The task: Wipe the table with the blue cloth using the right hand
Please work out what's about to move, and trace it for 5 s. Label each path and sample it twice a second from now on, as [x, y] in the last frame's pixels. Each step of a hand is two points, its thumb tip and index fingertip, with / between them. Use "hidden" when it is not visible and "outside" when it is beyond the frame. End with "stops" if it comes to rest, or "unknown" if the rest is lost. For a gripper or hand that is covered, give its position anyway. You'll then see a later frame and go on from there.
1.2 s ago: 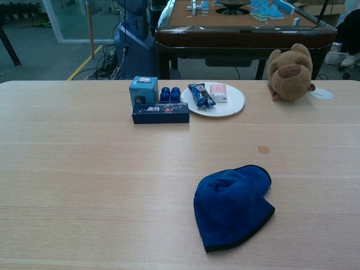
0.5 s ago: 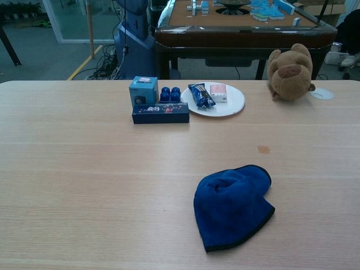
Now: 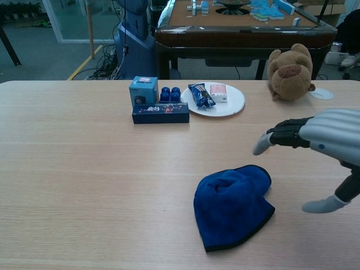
blue cloth with black trim: [232, 206] [232, 206] [237, 191] [256, 162] [278, 144] [280, 143] [278, 142] [259, 161] [276, 153] [270, 146] [238, 169]
right five-fingered robot hand: [304, 208]/[255, 153] [244, 219]/[202, 173] [236, 196]/[211, 165] [248, 157]/[238, 138] [270, 138]/[262, 121] [269, 137]/[263, 122] [265, 139]/[259, 124] [246, 159]/[238, 143] [264, 148]/[257, 132] [256, 142]/[250, 126] [225, 167]/[217, 149]

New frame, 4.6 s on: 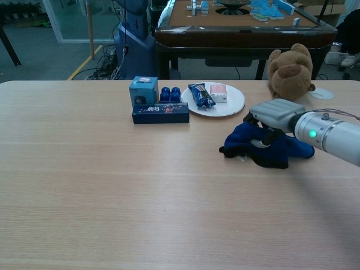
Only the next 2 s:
blue cloth with black trim: [267, 145] [231, 175] [229, 187] [235, 226] [235, 226]
right five-fingered robot hand: [251, 142]/[246, 126] [219, 173]/[210, 155] [227, 182]/[213, 161] [244, 221]/[193, 170] [290, 165]/[244, 102]

